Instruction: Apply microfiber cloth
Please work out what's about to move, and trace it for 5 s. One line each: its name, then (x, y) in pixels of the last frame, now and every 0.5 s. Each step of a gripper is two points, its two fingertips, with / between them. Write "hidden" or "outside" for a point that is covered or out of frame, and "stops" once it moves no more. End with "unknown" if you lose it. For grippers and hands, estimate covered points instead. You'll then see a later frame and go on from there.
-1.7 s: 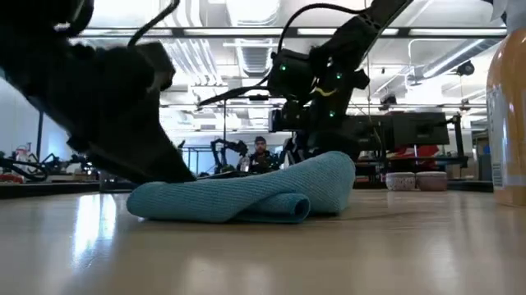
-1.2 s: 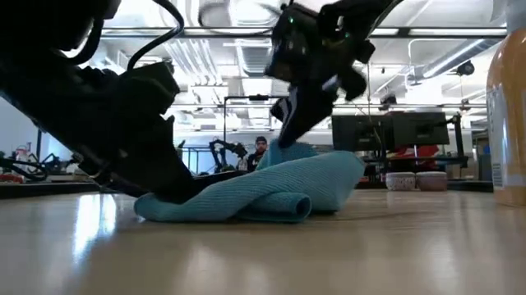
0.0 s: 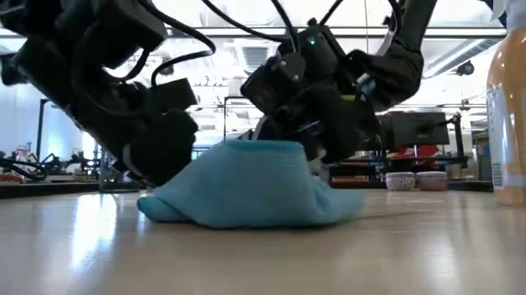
blue microfiber cloth: (250, 188) (242, 188) (237, 189) (241, 191) (234, 189) (228, 187) (227, 190) (229, 191) (233, 193) (236, 193) (233, 189)
left gripper: (184, 195)/(166, 195) (183, 194)/(164, 195) (183, 193)/(163, 195) (185, 193)/(165, 196) (187, 188)/(167, 193) (182, 170)/(163, 182) (187, 165)/(165, 178) (208, 172)/(181, 177) (205, 182)/(181, 187) stops
right gripper: (250, 161)/(242, 157) (242, 163)/(233, 159) (236, 168)/(227, 162) (238, 174)/(229, 168) (242, 174)/(236, 169) (260, 177)/(253, 171) (257, 178)/(250, 172) (252, 176)/(244, 171) (255, 178)/(247, 173) (262, 179)/(254, 174) (271, 178)/(265, 172)

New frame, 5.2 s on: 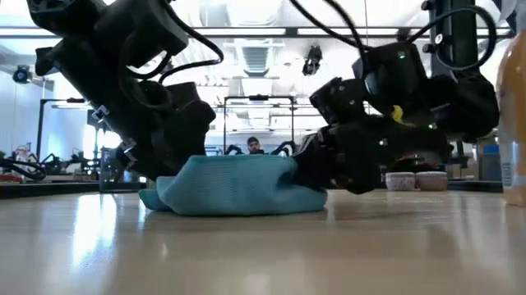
blue microfiber cloth: (233, 188) (236, 196) (232, 188) (233, 188) (235, 187) (233, 186) (231, 192) (224, 189) (220, 191) stops
right gripper: (284, 180)/(278, 175) (265, 184)/(258, 178) (276, 178)/(271, 173) (287, 181)/(282, 176) (298, 185)/(293, 178) (295, 184)/(290, 178) (266, 180)/(259, 174) (265, 177)/(260, 170) (253, 179)/(247, 172) (215, 180)/(208, 175) (225, 180)/(217, 175)

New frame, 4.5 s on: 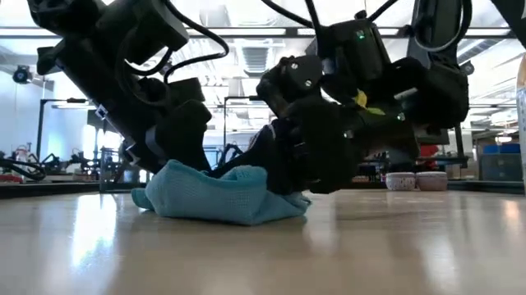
left gripper: (210, 182)/(186, 188) (198, 180)/(176, 185) (185, 178)/(166, 182) (173, 184)/(153, 188) (171, 188)/(150, 192) (171, 188)/(150, 193) (172, 188)/(151, 193) (173, 188)/(152, 193) (174, 188)/(153, 193) (175, 186)/(154, 190) (180, 171)/(159, 180)
right gripper: (215, 180)/(208, 175) (225, 180)/(217, 175) (234, 180)/(226, 175) (241, 180)/(233, 175) (228, 171)/(220, 166) (216, 173)/(209, 168) (217, 170)/(209, 164) (218, 170)/(210, 165) (220, 172)/(213, 166) (231, 160)/(223, 155) (238, 158)/(230, 152)

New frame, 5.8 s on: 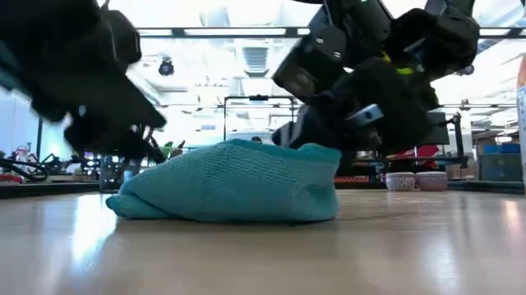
blue microfiber cloth: (231, 184) (276, 183) (302, 184) (321, 187) (340, 192) (356, 197) (399, 194) (413, 192) (396, 191) (387, 189) (386, 191)
black smartphone: hidden hidden hidden hidden hidden hidden (349, 197) (356, 197) (367, 196) (374, 195) (374, 195)
left gripper: (165, 123)/(164, 160) (173, 154)/(168, 170) (182, 175)/(168, 183) (219, 185)/(183, 198) (243, 166)/(207, 199) (277, 149)/(233, 217) (417, 161)/(291, 213) (474, 169)/(335, 197) (437, 167)/(356, 190) (407, 151)/(363, 169) (352, 105)/(322, 127)
right gripper: (283, 152)/(273, 143) (368, 166)/(343, 152) (407, 173)/(372, 158) (423, 175)/(378, 157) (418, 163)/(378, 152) (407, 154)/(372, 150) (424, 150)/(389, 143) (428, 147)/(399, 137) (414, 146)/(395, 135) (403, 153)/(393, 145) (393, 174)/(384, 167)

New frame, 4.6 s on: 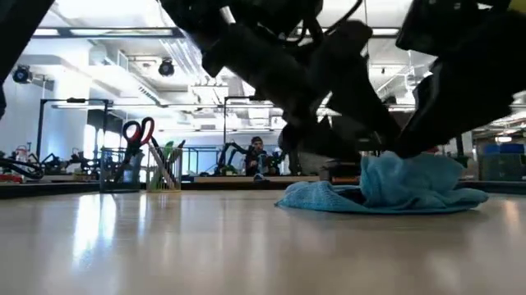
black smartphone: (374, 195) (374, 195) (374, 195) (374, 194) (374, 194) (382, 194) (385, 193) (377, 195) (381, 195) stops
left gripper: (403, 143)/(360, 161) (339, 95)/(313, 119) (327, 151)/(293, 161) (323, 180)/(294, 186) (346, 158)/(330, 172) (367, 166)/(336, 181) (357, 178)/(329, 188) (350, 183)/(327, 189) stops
right gripper: (401, 157)/(393, 151) (391, 178)/(382, 171) (384, 185)/(372, 179) (388, 185)/(374, 178) (384, 185)/(370, 178) (398, 185)/(386, 178) (396, 185)/(385, 179) (378, 185)/(367, 180) (400, 184)/(388, 178) (419, 201)/(409, 193) (422, 178)/(411, 170)

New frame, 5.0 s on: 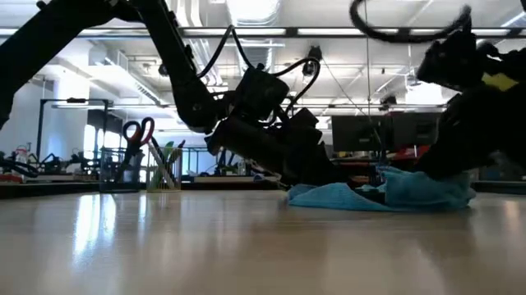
blue microfiber cloth: (386, 192) (385, 194) (386, 192) (395, 188) (403, 183) (409, 182) (410, 185) (408, 188) (405, 185) (401, 184) (399, 186)
black smartphone: (383, 195) (384, 195) (390, 194) (394, 194) (397, 194) (395, 191) (385, 185) (375, 166) (361, 161) (346, 121) (351, 159)
left gripper: (352, 181)/(327, 188) (352, 181)/(327, 188) (349, 178)/(325, 186) (335, 165)/(315, 174) (321, 151)/(305, 163) (320, 155)/(304, 165) (340, 182)/(316, 187) (348, 193)/(321, 196) (321, 191)/(298, 195) (289, 152)/(291, 161) (294, 110)/(286, 125)
right gripper: (422, 178)/(411, 170) (409, 183)/(397, 176) (442, 183)/(431, 174) (425, 171)/(414, 164) (408, 159)/(398, 154) (400, 163)/(388, 157) (404, 191)/(388, 179) (385, 193)/(362, 185) (358, 152)/(367, 147) (344, 120)/(353, 113) (351, 154)/(342, 143)

